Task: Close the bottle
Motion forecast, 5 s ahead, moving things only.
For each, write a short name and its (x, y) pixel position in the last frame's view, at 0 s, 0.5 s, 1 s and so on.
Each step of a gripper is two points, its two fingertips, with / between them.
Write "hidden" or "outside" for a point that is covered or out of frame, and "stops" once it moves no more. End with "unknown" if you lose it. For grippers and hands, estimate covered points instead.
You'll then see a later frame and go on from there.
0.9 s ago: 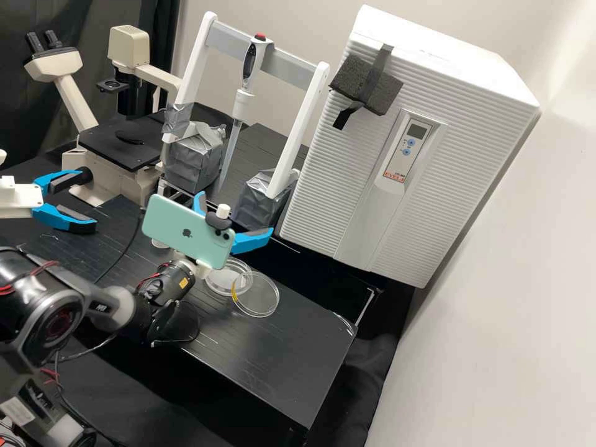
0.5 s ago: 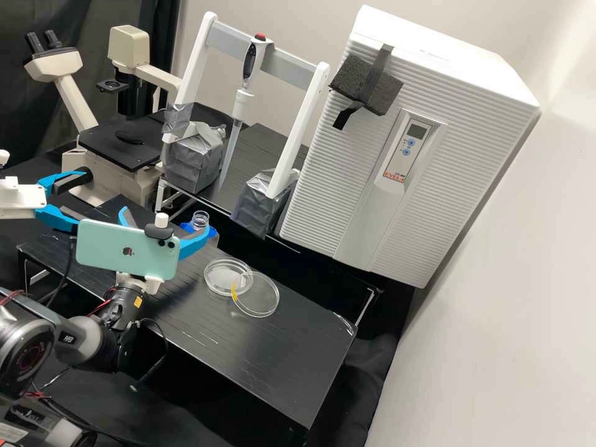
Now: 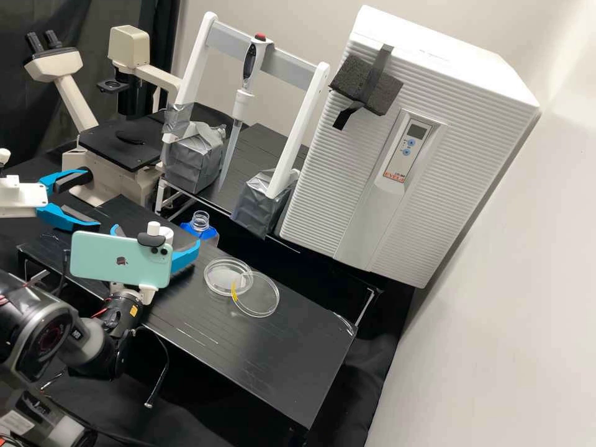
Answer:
white bottle cap: (162, 237) (162, 237) (162, 237) (162, 237) (162, 236) (162, 235) (169, 227) (189, 198) (195, 197) (199, 204) (202, 209)
robot's right gripper: (200, 245)/(118, 228) (172, 232)/(148, 228) (173, 233)/(149, 229) (173, 234)/(149, 230) (174, 232)/(150, 228) (174, 231)/(151, 227) (189, 214)/(165, 209) (204, 186)/(181, 180) (208, 194)/(186, 188) (216, 203)/(195, 197) (211, 205)/(190, 200)

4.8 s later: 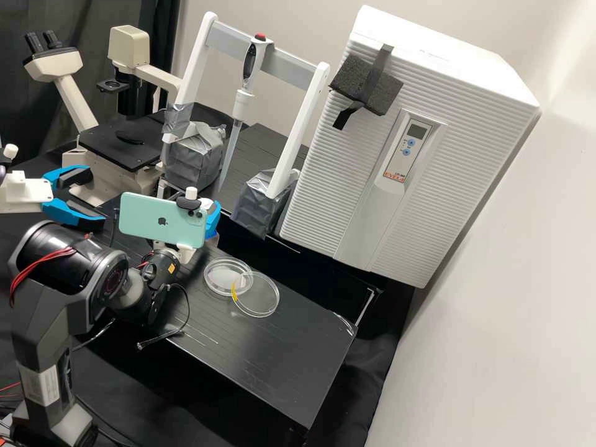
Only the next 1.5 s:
robot's right gripper: (216, 203)/(194, 197) (211, 206)/(190, 200) (213, 209)/(192, 203) (237, 221)/(164, 202)

